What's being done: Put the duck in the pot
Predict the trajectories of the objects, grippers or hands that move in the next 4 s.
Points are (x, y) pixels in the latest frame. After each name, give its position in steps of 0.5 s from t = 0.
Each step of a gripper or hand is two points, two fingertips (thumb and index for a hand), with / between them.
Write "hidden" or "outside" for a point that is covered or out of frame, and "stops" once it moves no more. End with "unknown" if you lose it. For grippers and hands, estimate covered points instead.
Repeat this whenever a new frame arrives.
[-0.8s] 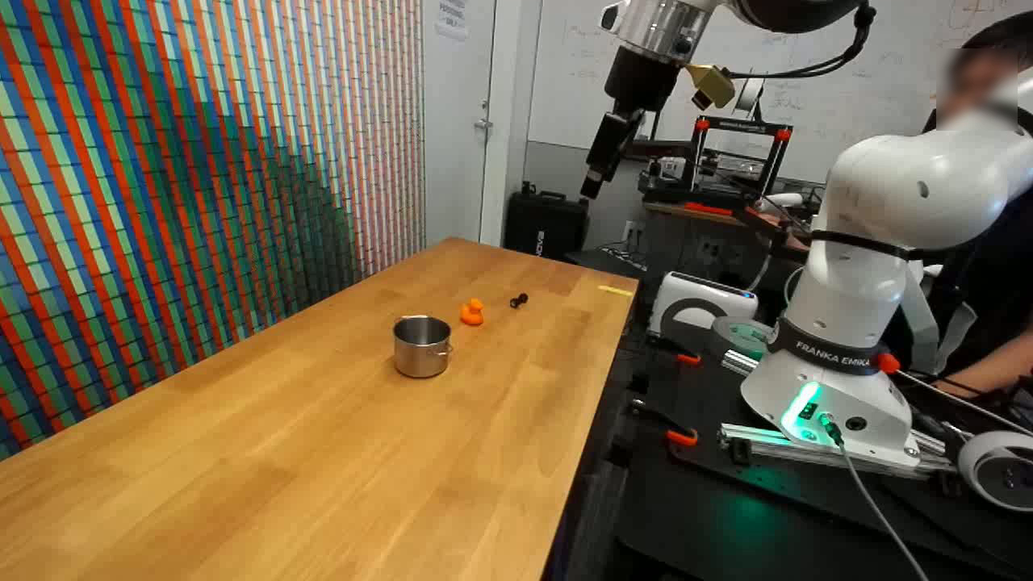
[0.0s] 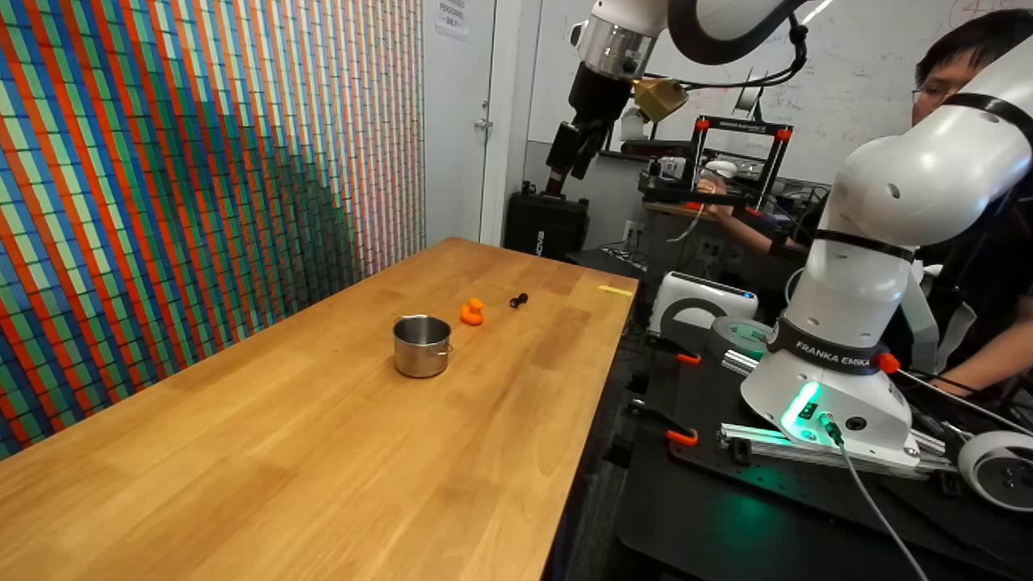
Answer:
orange rubber duck: (471, 313) (471, 313) (471, 313) (471, 313) (472, 312) (466, 303) (447, 281) (437, 285) (424, 342)
human hand on the left: (709, 179)/(697, 184) (665, 195)/(654, 202) (632, 210)/(620, 218) (630, 222)/(617, 230) (641, 222)/(628, 230) (658, 210)/(644, 217) (670, 203)/(654, 207) (658, 207)/(642, 213) (647, 205)/(631, 211)
gripper: (575, 177)/(553, 193) (545, 197)/(517, 212) (508, 259)/(479, 277) (485, 291)/(456, 310) (485, 310)/(462, 325) (476, 311)/(462, 318) (452, 285)/(436, 291) (441, 288)/(424, 294) (436, 305)/(410, 315)

